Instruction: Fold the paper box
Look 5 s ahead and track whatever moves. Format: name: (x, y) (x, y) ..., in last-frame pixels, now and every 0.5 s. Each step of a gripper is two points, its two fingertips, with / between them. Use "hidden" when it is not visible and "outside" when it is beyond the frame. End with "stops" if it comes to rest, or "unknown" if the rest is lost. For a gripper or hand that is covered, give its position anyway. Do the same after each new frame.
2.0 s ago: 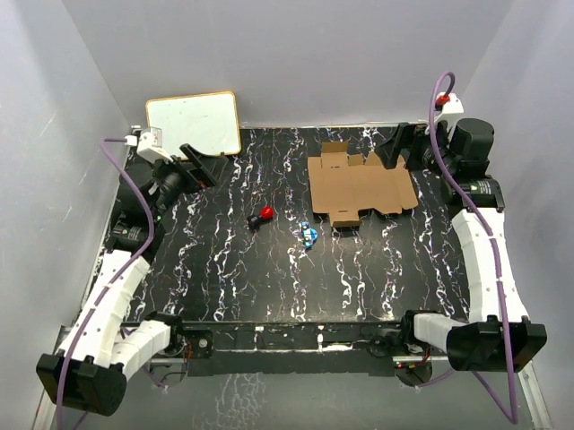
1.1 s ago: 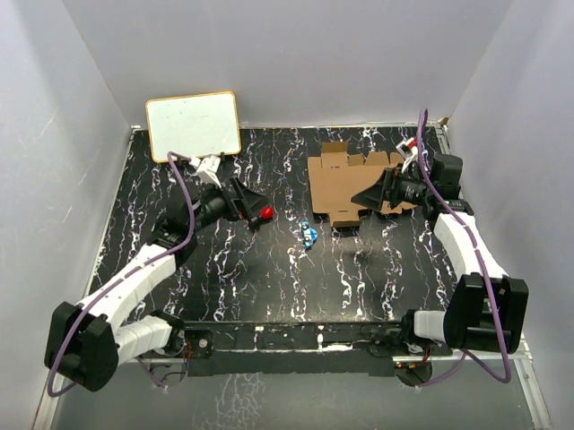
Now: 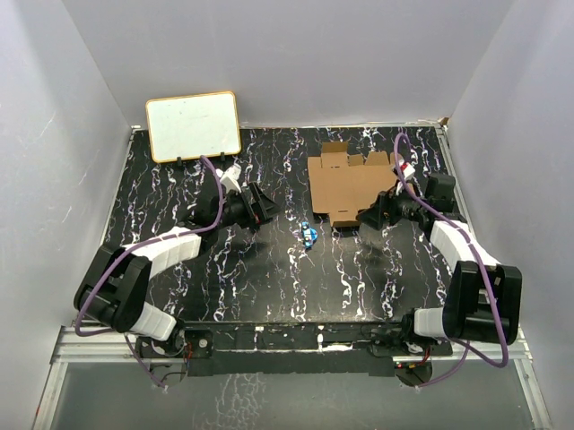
brown cardboard box blank: (359, 185) (359, 185) (359, 185) (354, 187) (341, 193) (328, 200) (316, 208) (307, 212) stops
blue toy car: (309, 236) (309, 236) (309, 236) (309, 236) (307, 239) (303, 248) (299, 257) (297, 262) stops
red and black stamp: (260, 218) (260, 218) (260, 218) (260, 218) (256, 217) (247, 217) (237, 216) (230, 213) (228, 203) (224, 191) hidden
robot's left gripper: (267, 216)/(284, 208) (256, 209)/(277, 207) (252, 206)/(273, 205) (249, 210)/(270, 209) (249, 211)/(270, 209) (240, 214)/(263, 210) (233, 215)/(255, 211) (246, 215)/(262, 210) (239, 188)/(258, 190) (253, 181)/(269, 186) (263, 189)/(265, 190)
robot's right gripper: (357, 215)/(370, 206) (348, 224)/(358, 203) (348, 233)/(347, 207) (345, 227)/(344, 219) (340, 240)/(340, 239) (323, 259)/(323, 258) (341, 252)/(334, 233) (339, 263)/(335, 237) (338, 256)/(336, 232) stops

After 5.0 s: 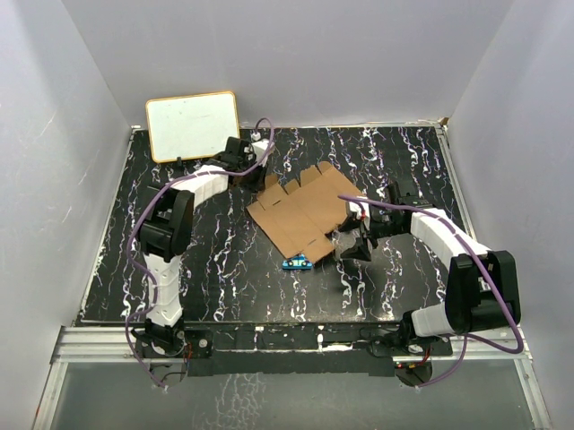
brown cardboard box blank: (307, 211) (300, 189) (296, 184) (298, 185) (304, 183) (309, 182) (314, 181) (314, 169) (319, 176) (316, 181) (314, 184)
robot's left gripper: (263, 188)/(265, 189) (256, 177)/(257, 178) (247, 187)/(248, 187) (247, 192)/(248, 193) (254, 192)/(255, 193) (259, 194)/(260, 195) (263, 197)/(264, 198) (250, 190)/(266, 196) (244, 164)/(268, 175) (260, 162)/(272, 165) (278, 155)/(286, 159)
robot's right gripper: (339, 255)/(338, 232) (343, 245)/(345, 225) (354, 217)/(363, 208) (353, 194)/(361, 195) (346, 185)/(352, 189) (347, 172)/(349, 175) (349, 166)/(349, 166) (359, 156)/(359, 156) (361, 173)/(361, 173) (360, 178)/(360, 178) (358, 182)/(358, 182)

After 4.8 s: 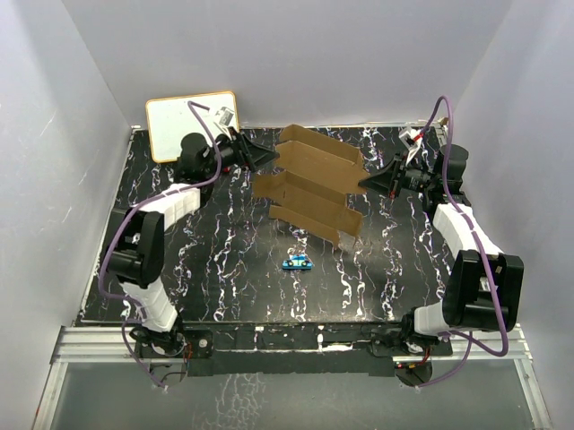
brown cardboard box blank: (315, 184) (314, 185) (310, 188) (308, 186) (307, 185) (307, 185) (307, 184) (315, 169) (317, 156) (314, 146) (312, 144)
robot's left gripper: (270, 150)/(280, 154) (290, 158)/(291, 159) (289, 161)/(290, 162) (289, 160)/(290, 161) (289, 162)/(290, 163) (289, 163)/(290, 163) (289, 162)/(289, 163) (260, 155)/(271, 165) (244, 181)/(255, 188) (230, 185)/(233, 185) (237, 170)/(237, 168)
robot's right gripper: (359, 181)/(359, 181) (358, 183)/(358, 183) (361, 181)/(367, 172) (359, 167)/(368, 153) (341, 174)/(346, 163) (343, 174)/(344, 168) (342, 173)/(343, 172) (352, 163)/(353, 162) (355, 153)/(355, 153) (356, 142)/(356, 141) (358, 136)/(358, 135)

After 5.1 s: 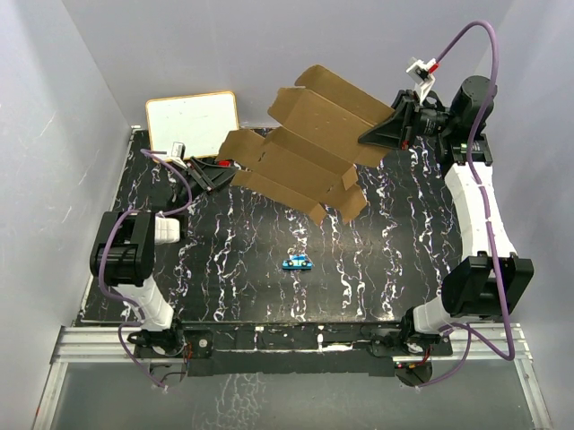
robot's left gripper: (239, 171)/(238, 168) (243, 171)/(242, 170) (248, 179)/(247, 180) (247, 176)/(246, 178) (255, 181)/(253, 185) (252, 180)/(250, 183) (251, 179)/(248, 183) (252, 184)/(249, 188) stops

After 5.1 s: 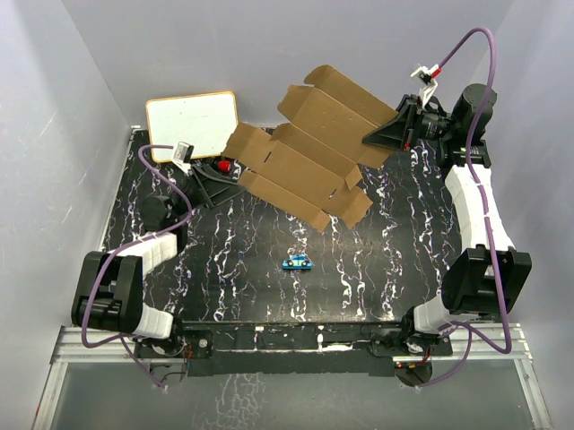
robot's left gripper: (249, 184)/(245, 185) (216, 164)/(217, 164) (230, 160)/(230, 161) (243, 168)/(242, 169) (252, 178)/(251, 180) (255, 180)/(252, 182) (252, 180)/(249, 183) (251, 179)/(249, 183) (238, 171)/(242, 176) (231, 168)/(233, 168) (237, 170)/(239, 170)

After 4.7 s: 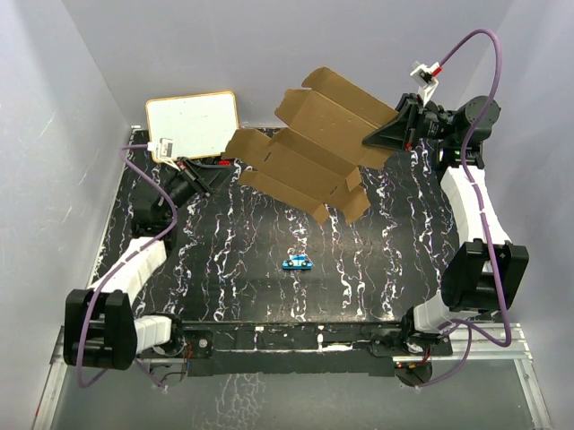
brown cardboard box blank: (315, 145) (315, 145) (315, 145) (315, 145) (315, 145) (315, 146) (315, 146) (315, 144) (315, 142) (314, 142) (316, 131)
robot's left gripper: (232, 167)/(234, 167) (240, 171)/(241, 172) (242, 173)/(243, 175) (231, 167)/(231, 166) (240, 174)/(241, 173) (247, 178)/(248, 178) (253, 180)/(254, 180) (260, 182)/(261, 182) (260, 178)/(262, 178) (258, 176)/(262, 178) (218, 171)/(218, 169)
robot's right gripper: (362, 139)/(362, 138) (362, 138)/(362, 138) (362, 138)/(362, 138) (362, 138)/(362, 138) (362, 138)/(362, 138) (362, 138)/(362, 138) (362, 139)/(362, 138) (362, 139)/(362, 138) (361, 139)/(361, 138) (361, 139)/(361, 138) (361, 125)/(361, 124)

